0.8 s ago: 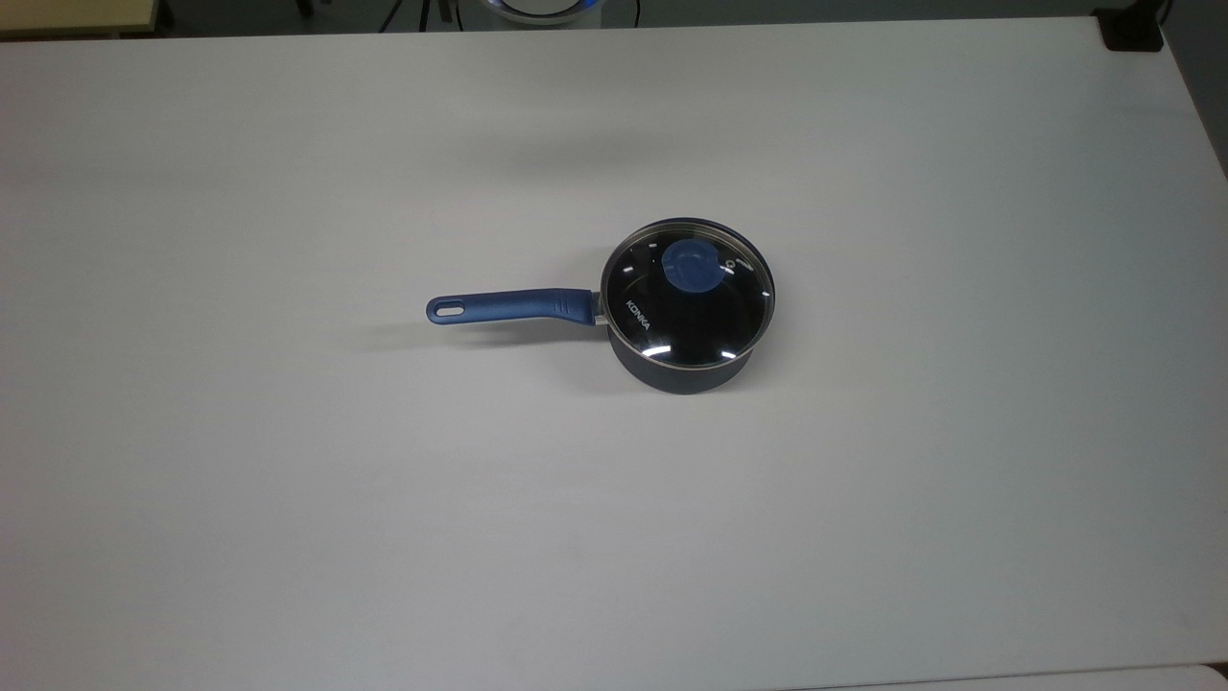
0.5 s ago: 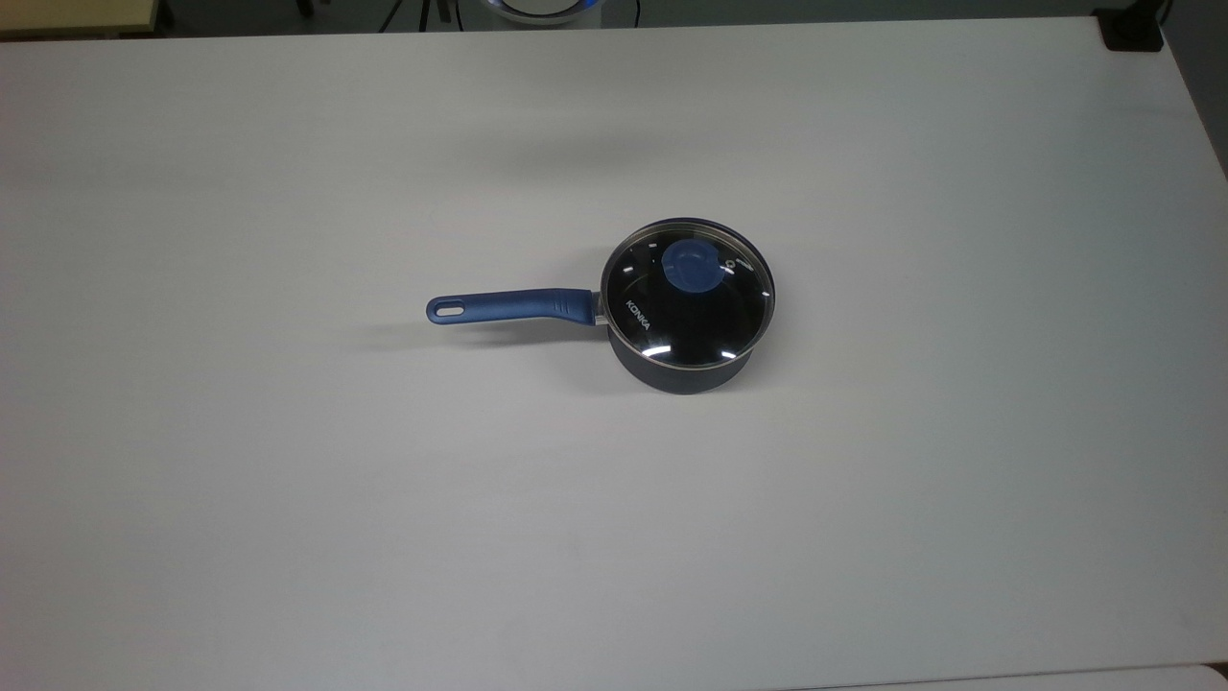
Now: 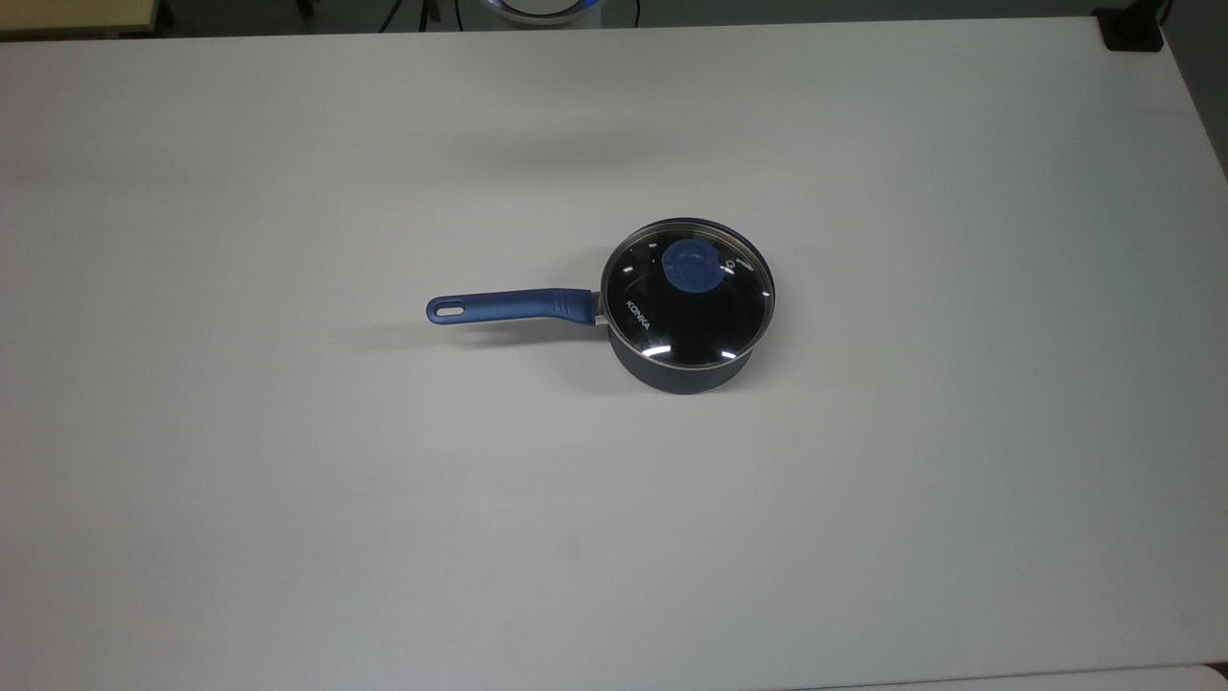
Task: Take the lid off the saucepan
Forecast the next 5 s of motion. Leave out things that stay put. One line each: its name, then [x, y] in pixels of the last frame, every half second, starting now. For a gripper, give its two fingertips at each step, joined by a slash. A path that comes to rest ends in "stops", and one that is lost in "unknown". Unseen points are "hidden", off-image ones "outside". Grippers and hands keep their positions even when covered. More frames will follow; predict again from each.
glass lid with blue knob: [689, 290] [689, 290] [689, 290] [689, 290] [689, 290] [689, 290] [689, 290] [690, 290] [672, 276] [605, 220] [527, 209]
gripper: outside/[431, 14] outside/[425, 14] [466, 48]/[577, 48] [627, 148]/[731, 144] [667, 229]/[761, 218] [655, 254]/[744, 242] [653, 279]/[733, 267] [666, 280]/[719, 272] [652, 266]/[708, 259] [575, 206]/[630, 194] [453, 163]/[505, 150]

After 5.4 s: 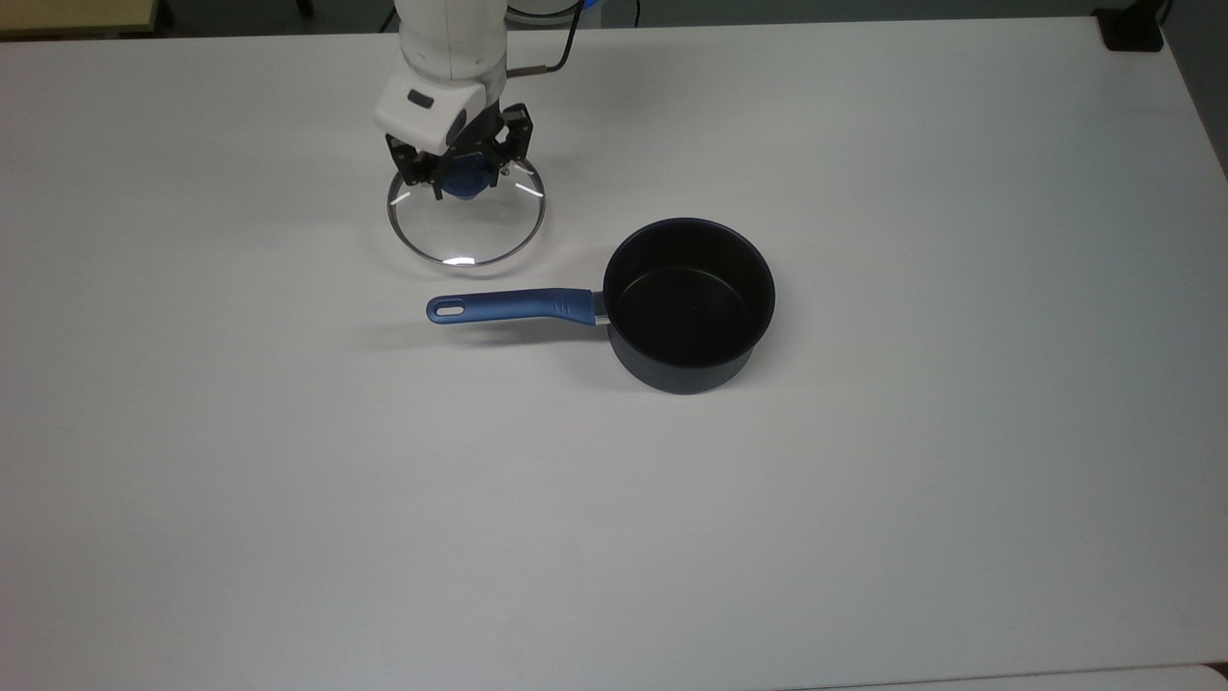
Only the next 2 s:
gripper: [440, 190]/[489, 178] [437, 213]/[483, 203] [410, 185]/[491, 174] [479, 115]/[576, 126] [479, 50]/[580, 65]

